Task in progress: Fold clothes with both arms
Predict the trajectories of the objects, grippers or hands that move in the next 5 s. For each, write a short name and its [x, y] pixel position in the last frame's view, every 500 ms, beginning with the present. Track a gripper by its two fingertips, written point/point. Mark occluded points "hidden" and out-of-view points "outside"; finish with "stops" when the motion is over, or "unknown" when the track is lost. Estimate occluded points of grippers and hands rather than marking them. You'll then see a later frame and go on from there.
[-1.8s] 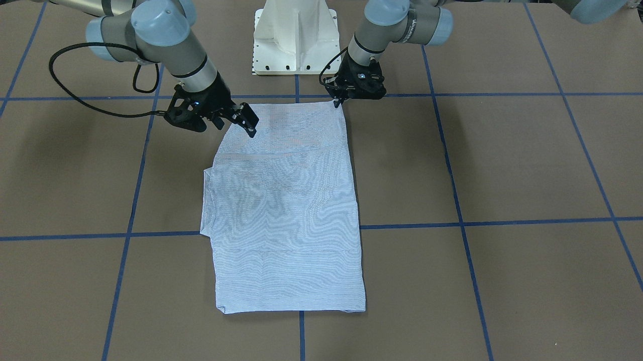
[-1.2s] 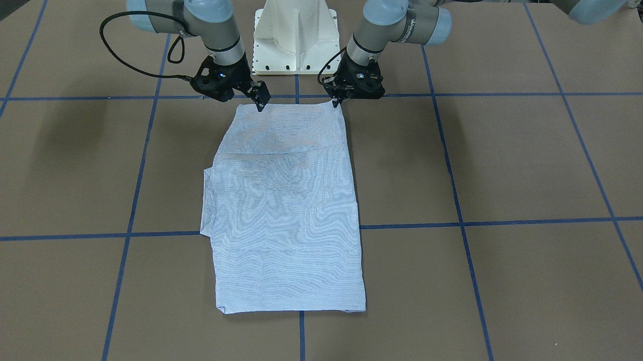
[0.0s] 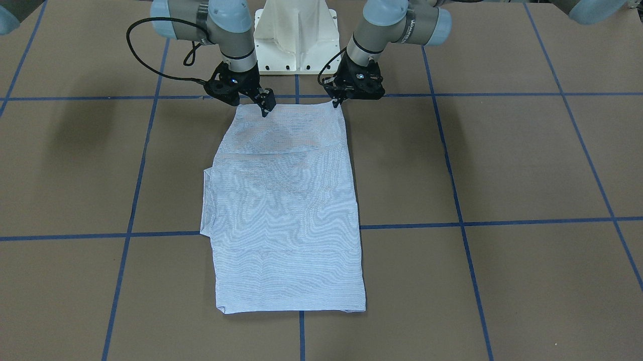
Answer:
light blue striped shirt: [286, 213] [286, 213] [286, 213] [286, 213] [286, 210] [286, 192] [286, 173] [287, 149] [291, 117] [293, 118] [293, 131]
robot's left gripper: [336, 107]/[335, 107] [335, 107]/[335, 107] [335, 107]/[335, 107] [336, 107]/[335, 107] [336, 107]/[335, 107] [333, 103]/[333, 103] [333, 83]/[333, 83] [335, 45]/[335, 44] [344, 15]/[344, 15] [339, 35]/[339, 35] [344, 82]/[344, 82]
robot's right gripper: [264, 116]/[238, 104] [263, 118]/[237, 105] [263, 117]/[237, 104] [260, 116]/[241, 107] [253, 113]/[250, 112] [255, 106]/[254, 105] [253, 83]/[252, 83] [254, 42]/[253, 41] [248, 20]/[247, 20] [255, 51]/[254, 50] [242, 90]/[242, 90]

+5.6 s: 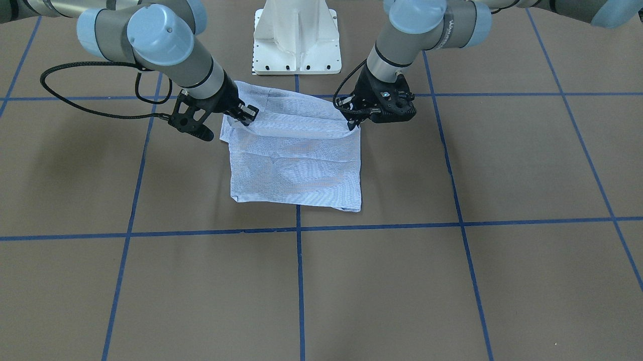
light blue striped shirt: [293, 147] [293, 158] [293, 168] stops
robot's left gripper: [352, 128]/[352, 128] [348, 147]/[347, 147] [349, 168]/[348, 168] [348, 176]/[348, 176] [376, 186]/[352, 189] [407, 189]/[374, 192] [439, 195]/[405, 195] [450, 194]/[416, 194] [458, 189]/[424, 189] [463, 187]/[428, 188] [546, 196]/[505, 191]
robot's right gripper: [248, 123]/[247, 123] [256, 146]/[256, 146] [255, 167]/[255, 167] [257, 184]/[256, 183] [265, 198]/[240, 186] [287, 185]/[253, 174] [315, 165]/[281, 161] [325, 180]/[291, 178] [324, 211]/[288, 211] [328, 233]/[288, 234] [239, 259]/[191, 262]

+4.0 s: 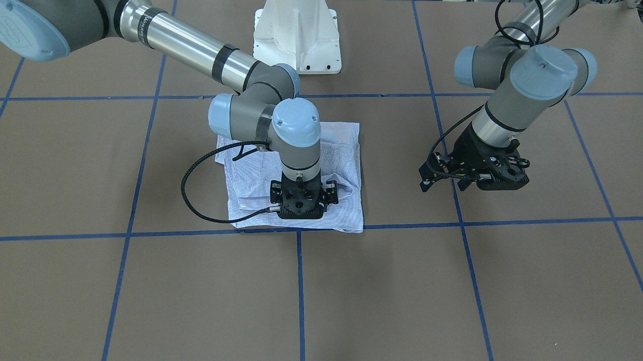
robot's left gripper: [458, 189]/[424, 189] [463, 187]/[428, 188] [542, 196]/[502, 191] outside outside outside outside outside outside outside outside
robot's right gripper: [324, 210]/[288, 210] [329, 232]/[289, 234] [243, 258]/[194, 261] [31, 255]/outside outside outside outside outside outside outside outside

